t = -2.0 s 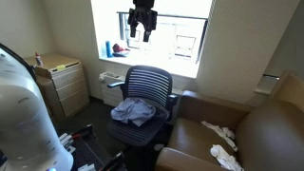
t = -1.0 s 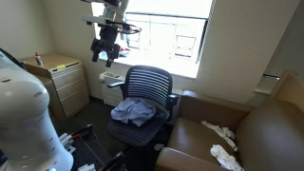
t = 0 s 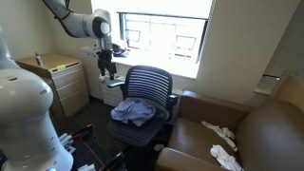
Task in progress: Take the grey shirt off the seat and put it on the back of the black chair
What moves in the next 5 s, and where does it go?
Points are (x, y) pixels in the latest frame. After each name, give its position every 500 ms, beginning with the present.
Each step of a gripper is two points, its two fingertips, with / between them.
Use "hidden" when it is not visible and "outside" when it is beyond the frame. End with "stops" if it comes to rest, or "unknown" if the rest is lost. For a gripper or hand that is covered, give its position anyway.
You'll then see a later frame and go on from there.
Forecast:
gripper: (112, 79)/(104, 75) (111, 86)/(103, 82) (109, 98)/(105, 92) (108, 104)/(105, 98) (117, 107)/(115, 101) (117, 109)/(115, 102) (121, 111)/(120, 104) (117, 113)/(116, 106) (119, 115)/(118, 108) (117, 122)/(117, 114) (118, 121)/(117, 117)

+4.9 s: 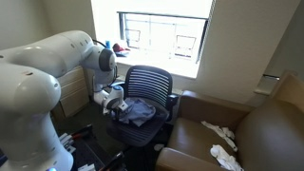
grey shirt: (133, 111) (134, 112) (134, 111) (135, 106) (136, 102) (137, 97) (138, 89) (139, 74) (140, 56) (141, 55) (144, 49)
gripper: (117, 121)/(117, 116) (120, 120)/(120, 120) (128, 107)/(128, 106) (130, 82)/(130, 82) (126, 82)/(126, 81) (132, 54)/(132, 54) (136, 38)/(136, 38) (140, 27)/(140, 26) (145, 2)/(145, 1) (145, 2)/(145, 2) outside

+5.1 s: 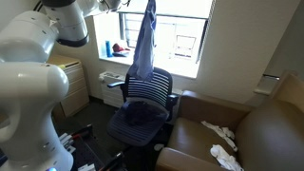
grey shirt: (144, 48) (152, 39) (151, 32) (158, 32) (165, 42) (165, 47) (161, 49) (159, 45) (158, 40) (156, 35) (152, 30)

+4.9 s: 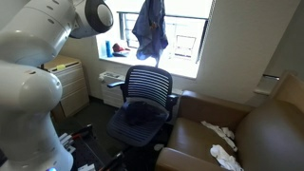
grey shirt: (151, 27) (155, 50) (159, 47) (144, 26) (140, 15) (143, 22) (147, 37) (148, 46) (148, 47) (148, 49) (153, 55)
gripper: outside (167, 6)/(168, 6) outside outside outside outside outside (149, 1)/(149, 2) (150, 9)/(150, 10) (156, 1)/(156, 2) (166, 25)/(166, 25)

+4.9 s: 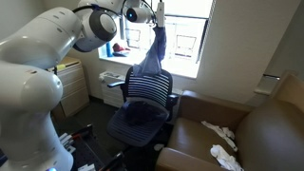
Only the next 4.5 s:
grey shirt: (153, 55) (154, 59) (156, 59) (157, 58) (155, 57) (154, 60) (153, 64) (152, 67) (151, 69) (150, 72)
gripper: (165, 21)/(165, 22) (167, 27)/(167, 27) (174, 27)/(174, 32) (174, 22)/(173, 32) (168, 22)/(166, 30) (166, 26)/(162, 38) (161, 32)/(156, 42) (160, 44)/(154, 54) (159, 52)/(155, 62) (153, 58)/(150, 68)

